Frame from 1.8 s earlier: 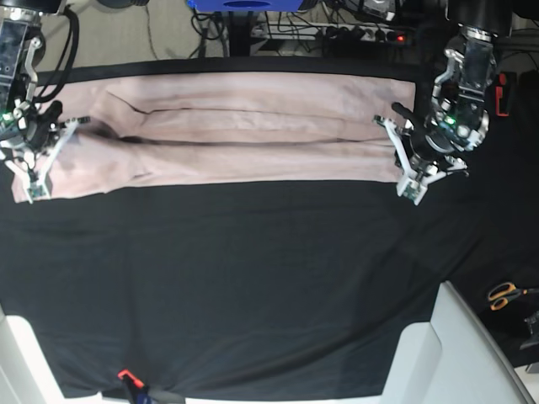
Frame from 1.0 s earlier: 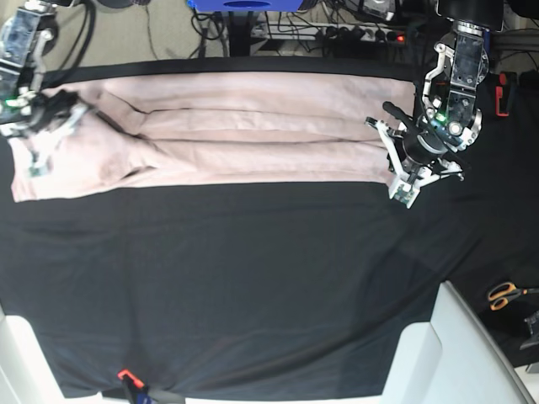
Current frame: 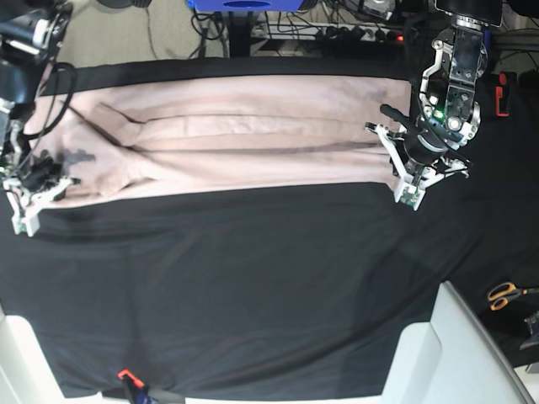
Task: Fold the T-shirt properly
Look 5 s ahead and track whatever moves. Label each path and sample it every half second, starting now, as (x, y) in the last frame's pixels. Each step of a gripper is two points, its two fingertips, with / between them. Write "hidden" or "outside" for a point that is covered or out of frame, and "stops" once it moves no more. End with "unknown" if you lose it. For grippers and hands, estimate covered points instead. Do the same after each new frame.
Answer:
pink T-shirt: (209, 137) (208, 138) (207, 135) (207, 135) (207, 135) (207, 135) (207, 135) (207, 135) (205, 135) (188, 135) (171, 136)
robot's left gripper: (400, 175)/(399, 174) (399, 174)/(398, 174) (398, 176)/(397, 175) (408, 150)/(396, 144) (443, 140)/(443, 140) (443, 138)/(431, 135) (444, 141)/(416, 147) (411, 144)/(385, 149) (383, 139)/(381, 139) (354, 148)/(351, 147) (253, 156)/(250, 154)
robot's right gripper: (59, 194)/(58, 194) (56, 195)/(56, 195) (54, 187)/(54, 187) (55, 184)/(55, 184) (53, 204)/(53, 204) (74, 170)/(74, 170) (80, 156)/(80, 156) (83, 155)/(83, 155) (83, 155)/(83, 155) (83, 156)/(83, 156) (79, 157)/(79, 157)

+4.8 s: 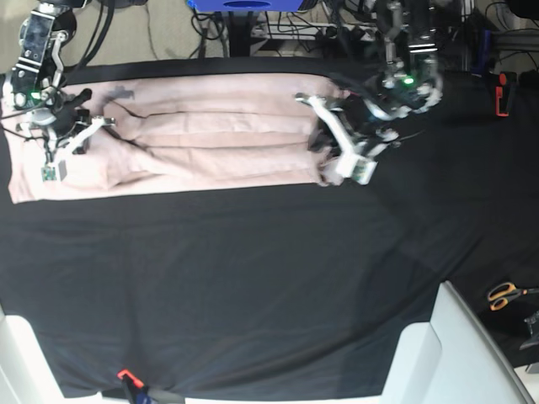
pink T-shirt: (177, 136) (163, 136) (150, 136) (145, 136) stops
robot's left gripper: (309, 150)/(305, 148) (220, 155)/(216, 153) (197, 159)/(194, 157) (188, 153)/(184, 151) (169, 159)/(150, 145) (126, 193)/(116, 187) (242, 202)/(242, 202) (248, 176)/(248, 176) (227, 147)/(227, 147) (177, 126)/(177, 126) (312, 177)/(312, 177)
robot's right gripper: (82, 156)/(82, 156) (77, 157)/(76, 157) (71, 159)/(70, 159) (72, 159)/(71, 159) (71, 157)/(71, 157) (71, 157)/(71, 157) (56, 156)/(56, 156) (58, 155)/(58, 155) (59, 155)/(59, 155) (59, 155)/(59, 155) (80, 173)/(80, 173)

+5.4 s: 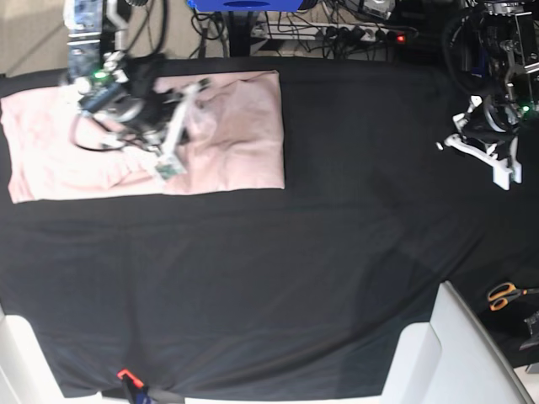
robot's left gripper: (456, 151)/(456, 151) (453, 140)/(453, 140) (452, 136)/(452, 136) (452, 134)/(452, 134) (452, 133)/(452, 133) (452, 134)/(452, 134) (451, 129)/(451, 129) (450, 127)/(450, 127) (453, 118)/(453, 118) (447, 115)/(447, 115) (450, 107)/(450, 107)
robot's right gripper: (189, 145)/(189, 145) (198, 107)/(198, 107) (183, 143)/(182, 143) (187, 175)/(187, 175) (169, 144)/(168, 144) (229, 109)/(229, 110) (227, 112)/(227, 112) (170, 168)/(169, 169) (25, 177)/outside (15, 166)/outside (13, 170)/outside

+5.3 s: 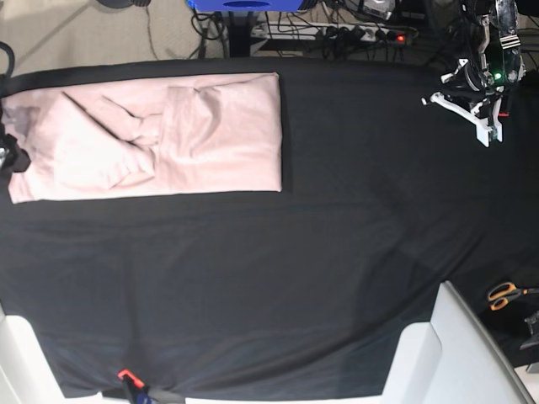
pink T-shirt: (144, 137) (144, 137) (144, 137) (144, 137) (146, 137) (155, 137) (178, 136) (195, 136) (200, 137) (205, 136) (209, 135)
robot's left gripper: (449, 107)/(449, 107) (439, 109)/(439, 109) (438, 110)/(438, 110) (438, 109)/(438, 109) (438, 109)/(438, 109) (439, 108)/(439, 108) (449, 108)/(449, 108) (453, 101)/(452, 101) stops
robot's right gripper: (27, 166)/(5, 146) (34, 159)/(8, 145) (45, 157)/(16, 146) (48, 155)/(28, 147) (52, 154)/(48, 152) (68, 143)/(65, 143) (86, 159)/(82, 161) (142, 156)/(137, 159) (188, 165)/(182, 168) (203, 152)/(197, 155) (225, 144)/(219, 146)

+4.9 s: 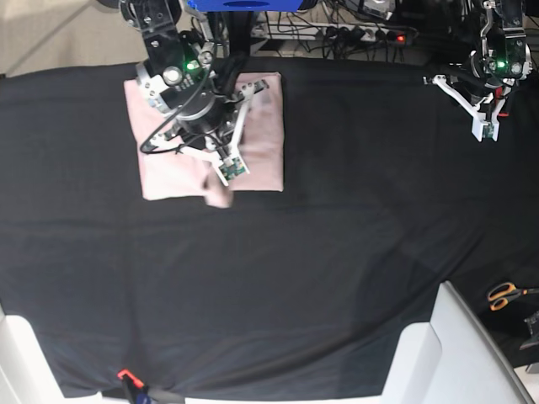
robot's left gripper: (454, 101)/(454, 101) (454, 101)/(454, 101) (454, 99)/(454, 99) (458, 101)/(458, 101) (458, 104)/(458, 104) (423, 113)/(423, 113) (437, 113)/(437, 113) (466, 91)/(465, 91) (459, 93)/(458, 93) (426, 114)/(425, 114) (354, 142)/(316, 121)
robot's right gripper: (226, 146)/(221, 148) (230, 144)/(225, 146) (265, 143)/(243, 152) (203, 125)/(200, 126) (214, 90)/(212, 91) (250, 98)/(248, 99) (239, 154)/(236, 156) (268, 156)/(266, 157) (269, 175)/(267, 176) (257, 204)/(254, 205) (103, 187)/(101, 187)

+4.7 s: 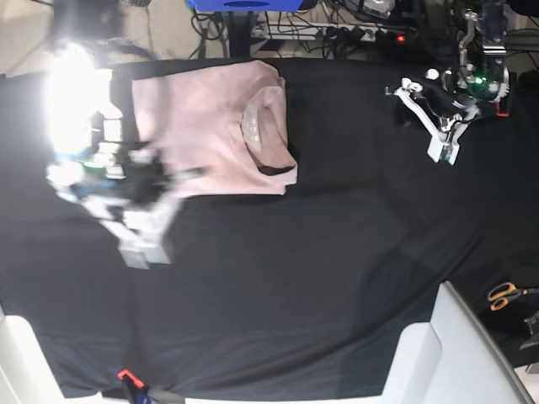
pink T-shirt: (214, 133) (214, 133) (209, 130) (227, 133) (259, 141) (234, 151) (223, 156) (221, 158) (221, 158) (221, 168) (222, 171)
robot's left gripper: (414, 125)/(394, 121) (322, 139)/(287, 123) (251, 130)/(220, 107) (236, 119)/(233, 116) (292, 155)/(290, 150) (248, 191)/(249, 186) (232, 188)/(233, 183) (228, 189)/(230, 184) (227, 190)/(229, 185) (218, 234)/(239, 183) (211, 321)/(218, 260)
robot's right gripper: (173, 213)/(170, 213) (98, 173)/(96, 174) (98, 160)/(95, 160) (62, 147)/(60, 147) (69, 136)/(67, 136) (70, 136)/(68, 136) (70, 136)/(68, 136) (72, 125)/(70, 125) stops

